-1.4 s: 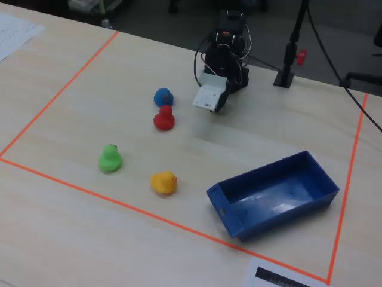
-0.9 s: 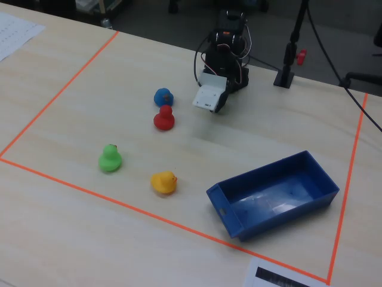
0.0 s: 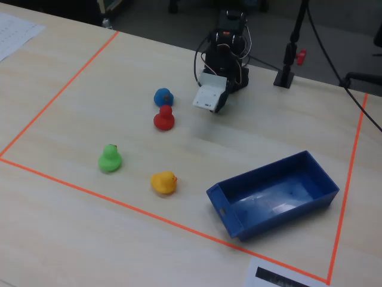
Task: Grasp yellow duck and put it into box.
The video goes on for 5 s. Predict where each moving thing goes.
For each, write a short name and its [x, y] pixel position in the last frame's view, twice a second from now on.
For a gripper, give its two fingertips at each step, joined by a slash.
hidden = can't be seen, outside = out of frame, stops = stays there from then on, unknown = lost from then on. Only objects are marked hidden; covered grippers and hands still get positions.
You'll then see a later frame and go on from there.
yellow rubber duck: [164, 182] [164, 182] [164, 182] [164, 182] [164, 182] [164, 182] [164, 182] [164, 182] [164, 182] [159, 179] [154, 164]
gripper: [213, 112]/[213, 112] [213, 112]/[213, 112] [213, 112]/[213, 112] [214, 112]/[214, 112] [211, 101]/[219, 102] [211, 110]/[235, 114] [179, 138]/[202, 146] [163, 164]/[184, 175] [156, 178]/[180, 190] [156, 180]/[160, 183] [150, 168]/[152, 169]

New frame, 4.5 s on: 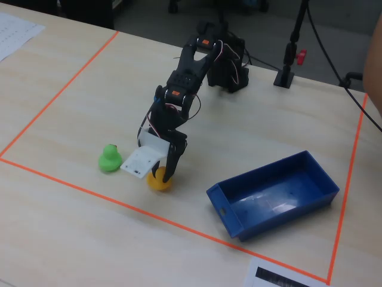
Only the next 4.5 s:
yellow rubber duck: [159, 179] [154, 164] [238, 130] [283, 145] [286, 174] [282, 185] [281, 188] stops
gripper: [156, 180]/[160, 183] [150, 168]/[152, 169] [230, 129]/[234, 129] [289, 141]/[293, 141] [290, 179]/[294, 179] [281, 185]/[303, 184] [240, 138]/[240, 138] [209, 109]/[209, 110] [214, 112]/[214, 112] [212, 112]/[212, 112]

